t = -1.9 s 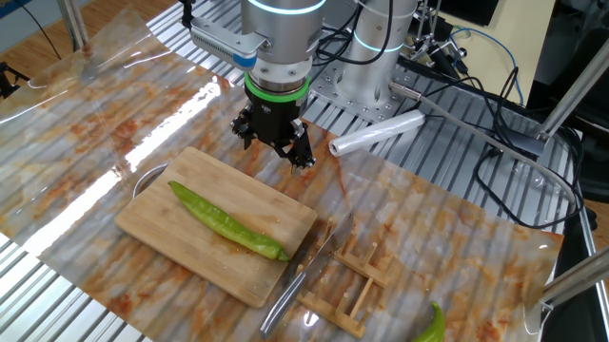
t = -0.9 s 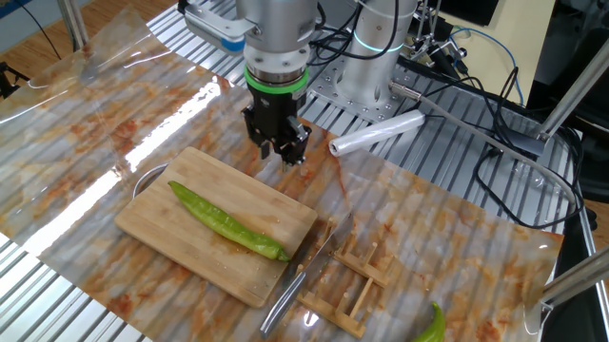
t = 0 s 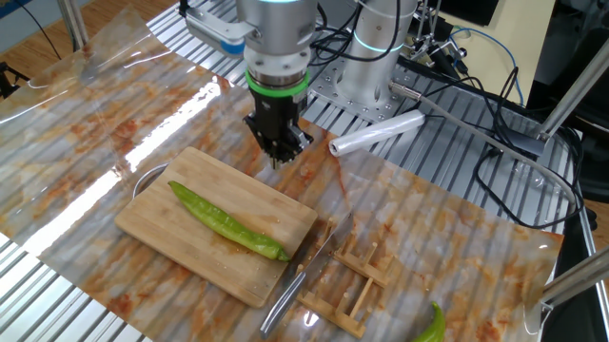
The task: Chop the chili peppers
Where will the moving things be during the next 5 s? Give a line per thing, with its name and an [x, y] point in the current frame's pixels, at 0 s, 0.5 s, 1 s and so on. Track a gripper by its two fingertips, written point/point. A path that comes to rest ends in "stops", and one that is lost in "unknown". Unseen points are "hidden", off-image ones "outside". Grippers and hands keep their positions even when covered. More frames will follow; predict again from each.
gripper: [278, 168]/[278, 168] [283, 178]/[283, 178] [292, 191]/[291, 189] [300, 207]/[289, 198] [316, 226]/[288, 200] [319, 240]/[291, 211] [323, 238]/[295, 209] [324, 237]/[296, 208] [323, 238]/[296, 208] [327, 240]/[293, 205] [329, 238]/[292, 203]

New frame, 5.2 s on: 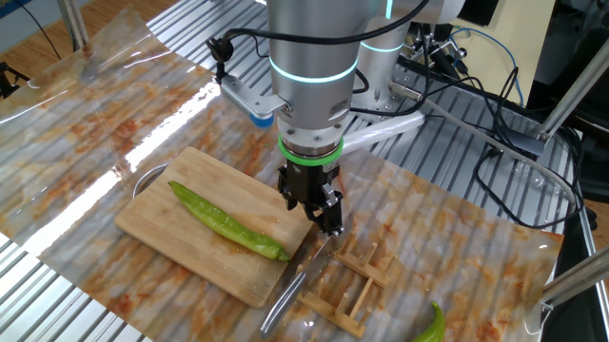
gripper: [325, 237]/[294, 209] [325, 252]/[296, 224] [327, 268]/[299, 238] [328, 276]/[302, 249] [324, 279]/[303, 258] [322, 281]/[302, 260] [322, 282]/[302, 261] [318, 278]/[306, 267] [313, 273]/[312, 272] stops

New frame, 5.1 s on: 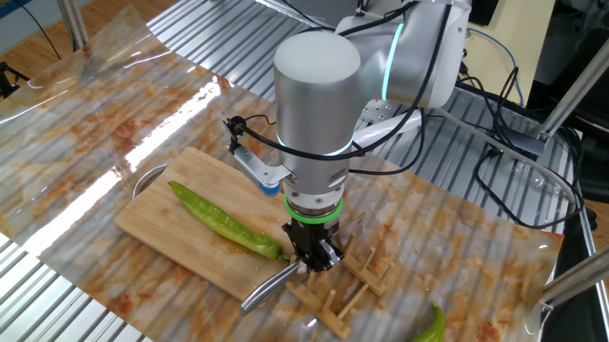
steel kitchen knife: [305, 262] [305, 262] [303, 266] [302, 268] [304, 262] [305, 256] [305, 249] [304, 241] [300, 231] [296, 222] [280, 211]
gripper: [313, 272]/[312, 272] [313, 272]/[312, 272] [310, 275]/[309, 275] [310, 276]/[309, 276] [312, 273]/[311, 273] [312, 269]/[312, 268] [312, 264]/[312, 264] [312, 254]/[312, 254] [310, 240]/[310, 240] [305, 232]/[305, 231] [286, 225]/[285, 225]

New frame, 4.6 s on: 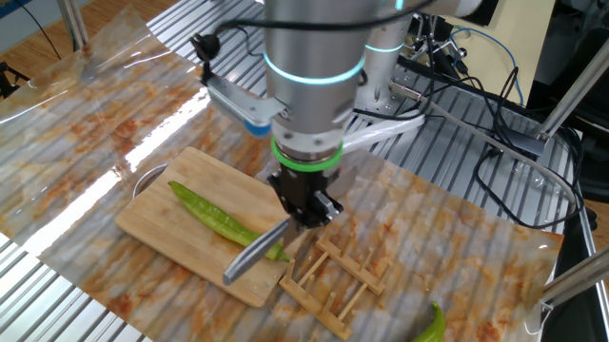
steel kitchen knife: [293, 219] [277, 209] [268, 207] [263, 214] [257, 221] [259, 226] [262, 242] [262, 245] [263, 245] [264, 246] [265, 251]
gripper: [302, 229]/[302, 229] [282, 223]/[282, 223] [269, 219]/[269, 218] [267, 218]/[267, 218] [267, 223]/[267, 222] [268, 234]/[268, 233] [268, 249]/[267, 248] [268, 251]/[267, 251] [269, 249]/[268, 249] [268, 251]/[268, 251] [268, 261]/[268, 261]

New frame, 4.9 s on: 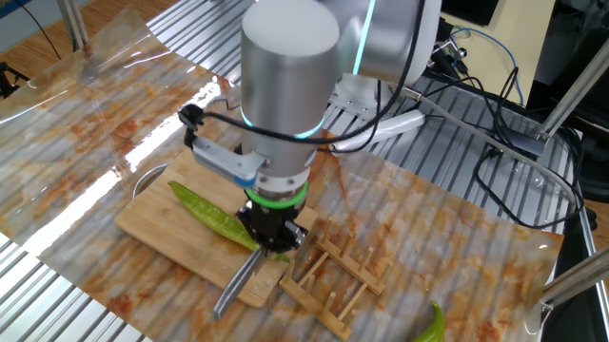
steel kitchen knife: [265, 249] [266, 258] [268, 265] [268, 264] [267, 263] [267, 260] [264, 253] [257, 251] [250, 253] stops
gripper: [269, 255]/[269, 255] [267, 269]/[267, 268] [272, 270]/[271, 269] [269, 271]/[269, 271] [272, 263]/[272, 263] [272, 262]/[271, 261] [270, 260]/[269, 260] [264, 258]/[264, 258] [259, 261]/[259, 260] stops

